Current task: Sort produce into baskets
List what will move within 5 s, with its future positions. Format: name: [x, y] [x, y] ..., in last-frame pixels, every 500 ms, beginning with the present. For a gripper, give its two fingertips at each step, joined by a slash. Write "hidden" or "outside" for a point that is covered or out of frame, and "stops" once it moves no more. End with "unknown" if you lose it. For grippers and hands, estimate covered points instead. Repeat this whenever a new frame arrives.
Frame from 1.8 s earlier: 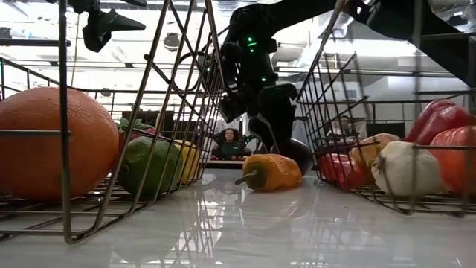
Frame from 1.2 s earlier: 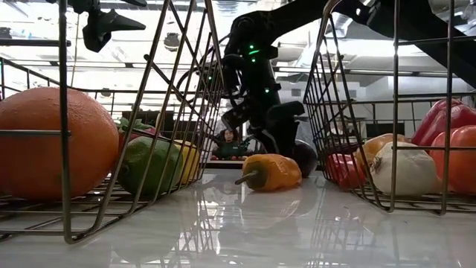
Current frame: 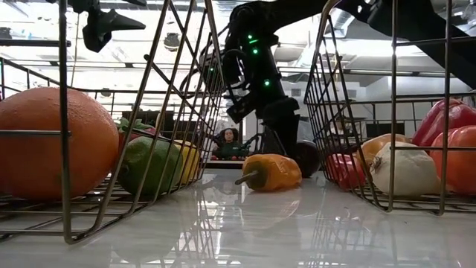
dark purple plum: [303, 159] [299, 158] [295, 156] [288, 156] [271, 157] [255, 158] [253, 158] [251, 159] [254, 159] [273, 159] [292, 159]
robot's left gripper: [146, 27]/[147, 7] [144, 23]/[144, 1] [139, 15]/outside [138, 17]/outside [139, 18]/outside [139, 19]/outside [139, 18]/outside [138, 20]/outside [136, 27]/[138, 5] [134, 28]/[136, 6] [133, 30]/[135, 8]
robot's right gripper: [295, 154]/[288, 148] [284, 145]/[297, 138] [281, 133]/[306, 131] [278, 155]/[310, 158] [261, 160]/[291, 167] [250, 144]/[276, 150] [260, 145]/[270, 149] [264, 146]/[261, 144] [254, 142]/[246, 144] [258, 163]/[251, 162] [261, 129]/[270, 132]

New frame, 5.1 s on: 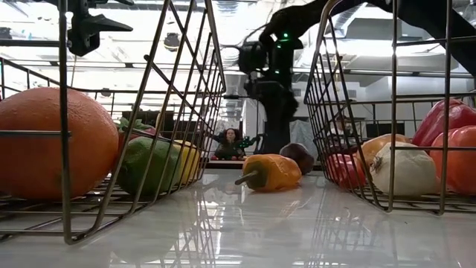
dark purple plum: [296, 159] [298, 159] [300, 159] [300, 159] [298, 159] [286, 156] [260, 129] [216, 47] [203, 39] [180, 97] [143, 127]
robot's right gripper: [270, 131]/[281, 134] [282, 131]/[295, 132] [273, 113]/[290, 115] [300, 116]/[318, 123] [291, 157]/[307, 158] [282, 158]/[294, 159] [257, 125]/[266, 134] [218, 19]/[218, 53] [203, 19]/[210, 63] outside/[198, 31] [259, 64]/[248, 86]

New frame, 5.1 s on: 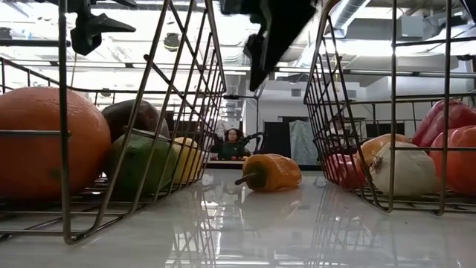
dark purple plum: [135, 131] [142, 131] [147, 131] [146, 131] stops
small orange pepper: [271, 173] [263, 171] [256, 170] [255, 170] [255, 170] [255, 170] [254, 170] [253, 169] [260, 160] [274, 136] [302, 94]
wire basket of vegetables: [393, 113] [395, 114] [397, 114] [400, 114] [414, 117] [422, 119] stops
robot's right gripper: [265, 70]/[252, 90] [269, 138]/[267, 148] [279, 158]/[272, 156] [267, 140]/[266, 140] [300, 131]/[297, 136] [281, 105]/[279, 117] [264, 152]/[261, 154] [262, 167]/[258, 162] [265, 164]/[262, 162] [274, 127]/[270, 127] [313, 91]/[308, 93]

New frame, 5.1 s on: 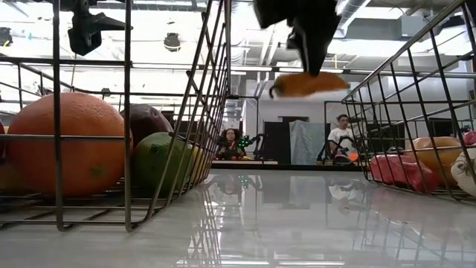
small orange pepper: [308, 84] [379, 54] [391, 80] [403, 106] [415, 132] stops
brownish green kiwi: hidden hidden hidden hidden hidden hidden hidden hidden hidden [370, 156] [315, 114]
robot's left gripper: [133, 28]/[134, 6] [133, 28]/[134, 6] [134, 28]/[134, 6] [135, 31]/[137, 10] [136, 35]/[140, 17] [136, 39]/[141, 23] stops
robot's right gripper: [317, 78]/[313, 83] [374, 48]/[373, 56] [416, 62]/[418, 76] [368, 97]/[389, 103] [394, 139]/[414, 134] [413, 153]/[413, 145] [400, 158]/[398, 150] [406, 162]/[401, 154] [419, 172]/[410, 165] [408, 162]/[405, 159] [320, 116]/[319, 125]

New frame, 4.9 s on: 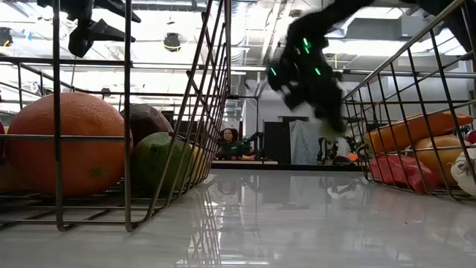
small orange pepper: [415, 132] [415, 132] [415, 132] [415, 132] [415, 132] [415, 132] [414, 132] [412, 133] [411, 134] [408, 135] [405, 137]
brownish green kiwi: [332, 129] [247, 54] [196, 28] [177, 89] [172, 127] stops
robot's left gripper: [136, 39]/[141, 23] [137, 34]/[141, 15] [142, 10]/outside [119, 12]/outside [108, 41]/[105, 22] [111, 62]/[110, 44] [105, 76]/[111, 64] [104, 87]/[106, 78] [100, 95]/[100, 86] [99, 96]/[99, 88] [99, 98]/[99, 90]
robot's right gripper: [344, 133]/[343, 138] [250, 41]/[245, 63] [187, 15]/[195, 41] [198, 18]/[210, 50] [248, 6]/[258, 38] [298, 10]/[303, 44] [348, 16]/[346, 50] outside/[367, 25] outside/[384, 8] outside/[375, 31] [384, 61]/[369, 76]

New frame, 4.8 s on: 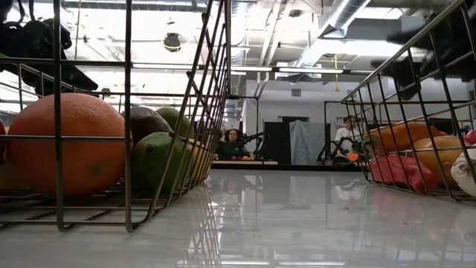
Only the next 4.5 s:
robot's left gripper: [99, 98]/[99, 90] [99, 98]/[98, 90] [99, 98]/[98, 90] [99, 102]/[101, 98] [94, 113]/[93, 109] stops
robot's right gripper: [384, 40]/[369, 64] [384, 62]/[369, 76] stops

